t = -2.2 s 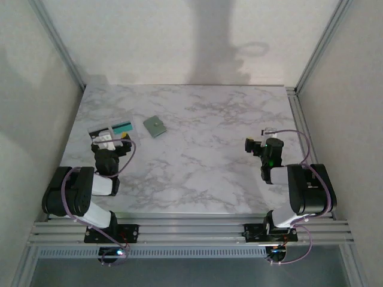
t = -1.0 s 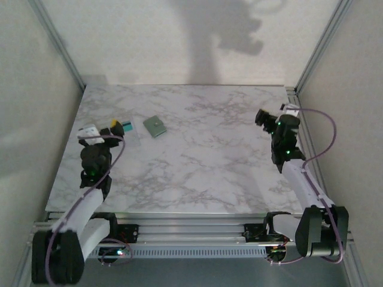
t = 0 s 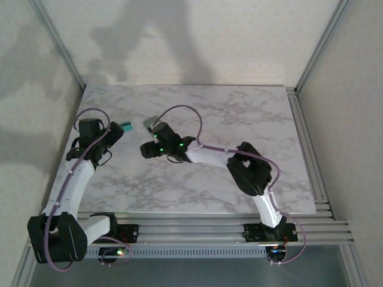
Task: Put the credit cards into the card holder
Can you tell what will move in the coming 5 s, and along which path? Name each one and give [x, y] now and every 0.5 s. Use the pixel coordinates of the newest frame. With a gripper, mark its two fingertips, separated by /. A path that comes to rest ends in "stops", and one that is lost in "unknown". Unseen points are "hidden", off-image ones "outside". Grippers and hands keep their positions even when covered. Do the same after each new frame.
clear acrylic card stand: [114, 136] [114, 136] [113, 136] [113, 136] [121, 139] [154, 149] [178, 144] [201, 137] [210, 137] [216, 135] [216, 135]
black credit card: hidden [99, 133] [99, 133] [99, 133] [108, 135] [141, 144] [167, 137] [191, 127] [201, 126] [208, 123] [207, 124]
teal credit card: [122, 127] [122, 127] [122, 127] [121, 127] [130, 130] [164, 140] [189, 136] [213, 130] [222, 131] [228, 132] [226, 134]
robot's left gripper: [101, 144]/[116, 129] [107, 154]/[121, 138] [105, 153]/[119, 137] [105, 154]/[119, 138] [105, 153]/[118, 136] [102, 147]/[116, 130] [119, 146]/[132, 130] [136, 147]/[146, 131] [148, 143]/[159, 127] [149, 139]/[161, 126] [151, 141]/[163, 129]
robot's right gripper: [144, 149]/[157, 145] [132, 146]/[142, 144] [135, 144]/[143, 142] [136, 143]/[139, 142] [145, 145]/[148, 145] [176, 158]/[178, 157] [211, 153]/[215, 153] [219, 149]/[222, 150] [233, 152]/[235, 154] [224, 149]/[229, 156] [218, 144]/[232, 153]

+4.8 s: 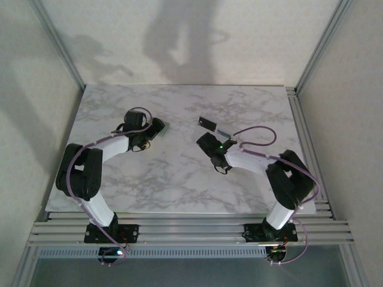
green card holder: [158, 126] [158, 126] [161, 124] [160, 136] [169, 160] [176, 161] [180, 166] [181, 167] [182, 168] [181, 169] [179, 171]
robot's left gripper: [150, 140]/[162, 127] [153, 136]/[163, 126] [158, 127]/[158, 127] [155, 135]/[155, 135] [161, 162]/[161, 162] [170, 161]/[170, 161] [174, 166]/[174, 166] [174, 165]/[174, 165] [176, 168]/[176, 168] [176, 167]/[176, 167] [170, 171]/[172, 170]
robot's right gripper: [220, 150]/[230, 159] [219, 140]/[233, 145] [209, 139]/[221, 141] [190, 135]/[202, 136] [166, 156]/[176, 155] [175, 165]/[184, 164] [182, 161]/[184, 160] [185, 161]/[188, 161] [181, 164]/[186, 164] [186, 164]/[186, 164] [197, 170]/[197, 170]

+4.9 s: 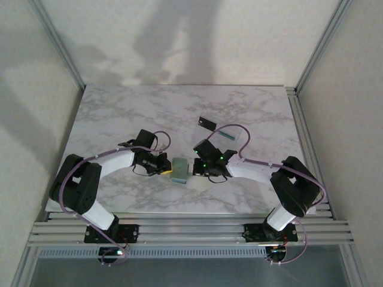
green card holder: [180, 170] [179, 171] [181, 171] [182, 173] [182, 174] [182, 175] [183, 175] stops
robot's left gripper: [171, 170]/[171, 170] [169, 171]/[178, 167] [168, 169]/[177, 165] [167, 167]/[176, 162] [167, 165]/[176, 160] [164, 171]/[171, 168] [164, 172]/[169, 170] [168, 178]/[173, 176] [168, 179]/[171, 177] [157, 176]/[160, 174] [158, 176]/[160, 174]
robot's right gripper: [197, 170]/[197, 170] [188, 162]/[188, 162] [187, 161]/[187, 161] [194, 165]/[194, 165] [195, 164]/[195, 164] [202, 163]/[210, 163] [184, 172]/[191, 172] [194, 174]/[200, 175] [189, 171]/[200, 171] [173, 180]/[186, 177] [178, 180]/[184, 178]

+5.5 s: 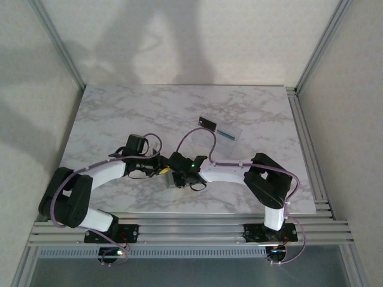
clear acrylic card stand: [216, 135] [216, 135] [216, 135] [216, 135] [216, 135] [216, 135] [216, 137] [219, 138] [222, 138] [223, 137] [224, 135]
black credit card: [207, 124] [207, 124] [207, 124] [207, 124] [207, 124] [208, 124] [212, 123] [218, 123] [218, 123] [218, 121] [217, 119]
teal credit card: [226, 134] [226, 134] [226, 134] hidden hidden [226, 135] [226, 138] [227, 142] [228, 141] stops
robot's left gripper: [170, 167]/[171, 167] [170, 173]/[171, 172] [168, 171]/[170, 169] [160, 161]/[164, 158] [156, 166]/[164, 162] [154, 166]/[162, 162] stops
robot's right gripper: [179, 181]/[185, 180] [189, 175]/[197, 174] [199, 165]/[211, 164] [218, 139]/[229, 140] [225, 127]/[239, 127] [232, 126]/[240, 126] [232, 129]/[235, 129] [234, 138]/[241, 139] [218, 122]/[232, 119] [222, 121]/[235, 115] [227, 117]/[229, 116]

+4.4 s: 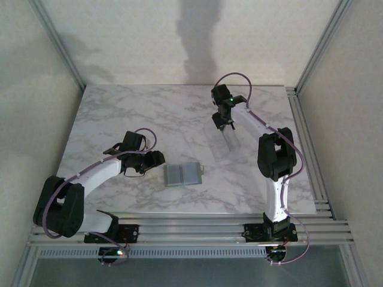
black credit card: [218, 121] [217, 119] [216, 119] [215, 120] [217, 118] [216, 118] [217, 117] [225, 111] [202, 151] [191, 171] [189, 174]
robot's left gripper: [153, 166]/[163, 161] [153, 167]/[163, 162] [153, 167]/[163, 162] [153, 167]/[163, 162] [153, 168]/[163, 163] [153, 168]/[163, 163] [154, 169]/[164, 164] [157, 170]/[167, 165] [165, 174]/[173, 170] [167, 174]/[170, 172] [167, 174]/[169, 173]
robot's right gripper: [221, 122]/[234, 116] [226, 117]/[230, 115] [227, 118]/[227, 118] [223, 121]/[223, 121] [224, 122]/[226, 121] [224, 123]/[225, 123] [225, 122]/[225, 122] [230, 115]/[230, 115] [202, 166]/[202, 166] [194, 173]/[194, 173] [192, 174]/[192, 174]

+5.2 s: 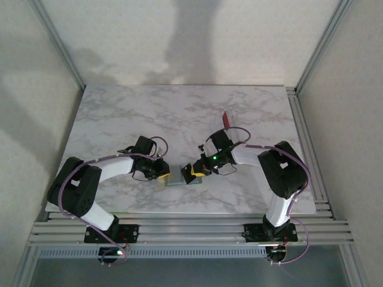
black credit card: [189, 173] [189, 173] [188, 172] [187, 175] [185, 175] [183, 173] [182, 171] [181, 172] stops
robot's right gripper: [192, 174]/[192, 174] [192, 174]/[192, 174] [192, 172]/[192, 172] [191, 175]/[191, 175] [189, 176]/[189, 176] [187, 174]/[187, 174] [186, 172]/[186, 172] [183, 174]/[185, 175] [184, 176]/[185, 176] [180, 178]/[184, 179] [185, 179]/[187, 179]

